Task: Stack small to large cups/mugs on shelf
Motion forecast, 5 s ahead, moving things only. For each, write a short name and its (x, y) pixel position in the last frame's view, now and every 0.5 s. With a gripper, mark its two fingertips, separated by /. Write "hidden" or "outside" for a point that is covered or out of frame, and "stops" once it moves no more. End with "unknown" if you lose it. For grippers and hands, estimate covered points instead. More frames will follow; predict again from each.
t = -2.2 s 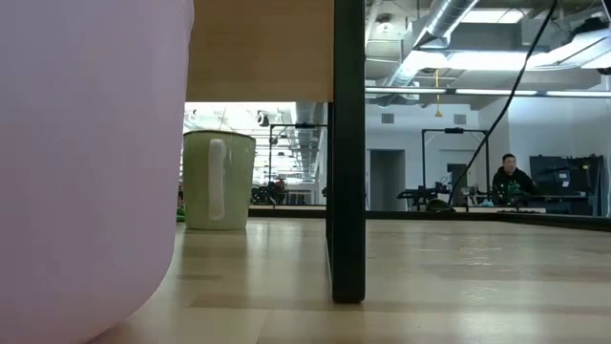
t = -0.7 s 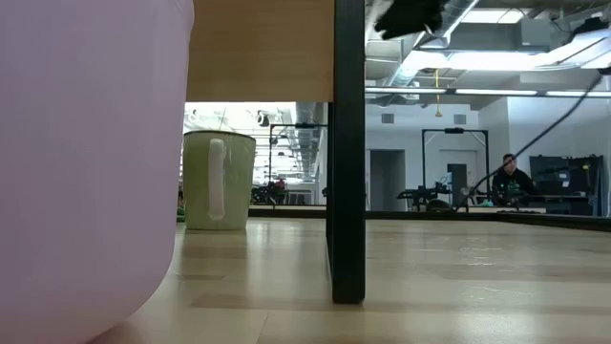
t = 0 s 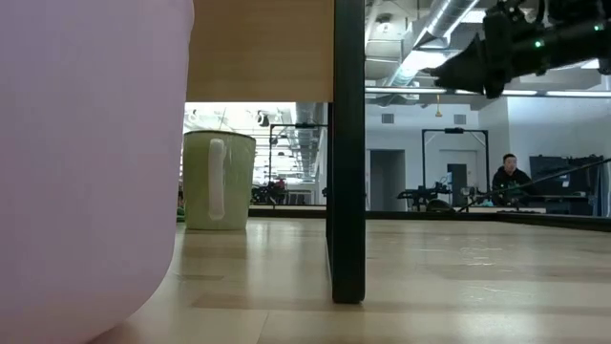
robot's left gripper: (177, 82)/(178, 77) (176, 56)/(177, 50) (175, 59)/(177, 54) (168, 67)/(175, 57) (170, 66)/(176, 56) (183, 66)/(183, 55) (212, 83)/(214, 74) (220, 84)/(225, 74) (218, 113)/(221, 108) (220, 115)/(221, 109) (211, 116)/(210, 109)
robot's right gripper: (431, 73)/(435, 83) (432, 95)/(436, 104) (432, 95)/(436, 103) (433, 96)/(436, 103) (433, 96)/(436, 104) (434, 102)/(438, 109) (435, 104)/(438, 110) (437, 114)/(440, 119) stops

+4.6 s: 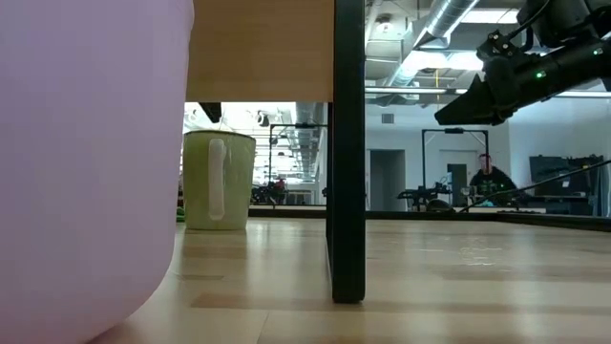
robot's left gripper: (220, 115)/(221, 109) (211, 115)/(210, 109) (215, 115)/(213, 109) (214, 120)/(213, 115) (218, 133)/(219, 130) (220, 133)/(223, 130) (221, 145)/(224, 142) (223, 155)/(226, 151) stops
robot's right gripper: (435, 117)/(439, 122) (435, 117)/(439, 122) (435, 117)/(439, 122) (435, 117)/(439, 122) (435, 119)/(438, 124) (428, 129)/(431, 132) stops

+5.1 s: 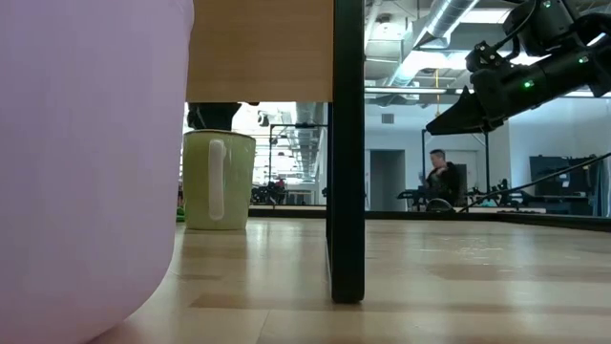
green mug with white handle: (219, 180) (219, 180) (222, 180) (216, 150) (211, 126) hidden hidden hidden hidden hidden hidden
robot's left gripper: (225, 154)/(230, 150) (224, 154)/(228, 151) (226, 152)/(226, 152) (219, 138)/(219, 138) (215, 88)/(215, 88) (199, 46)/(199, 45) (181, 1)/(181, 0) outside outside outside outside
robot's right gripper: (427, 128)/(431, 132) (427, 128)/(431, 132) (427, 128)/(431, 132) (427, 128)/(431, 132) (427, 128)/(431, 132) (427, 128)/(431, 132) (427, 128)/(431, 134) (427, 124)/(431, 134) (428, 114)/(430, 128) (426, 97)/(427, 115) (425, 92)/(425, 110)

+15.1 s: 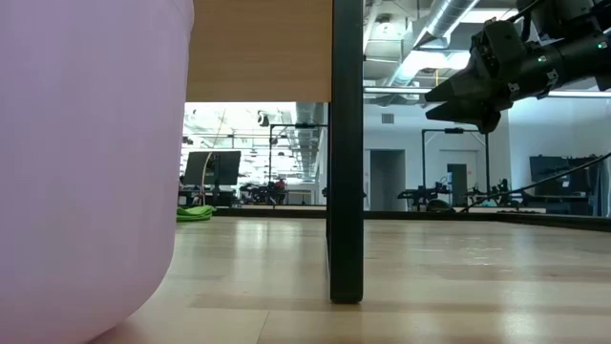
robot's left gripper: outside outside outside (161, 1)/outside (173, 2)/outside (183, 23)/(180, 15) (176, 44)/(173, 37) (168, 47)/(165, 40) (166, 50)/(163, 44) (166, 58)/(163, 52) (166, 66)/(163, 61)
robot's right gripper: (426, 99)/(427, 116) (427, 98)/(427, 115) (432, 91)/(429, 110) (433, 90)/(429, 109) (433, 90)/(429, 109) (437, 93)/(432, 112) (444, 105)/(439, 126) (452, 102)/(446, 126) (489, 70)/(478, 97) (525, 71)/(518, 101) (589, 63)/(551, 97)

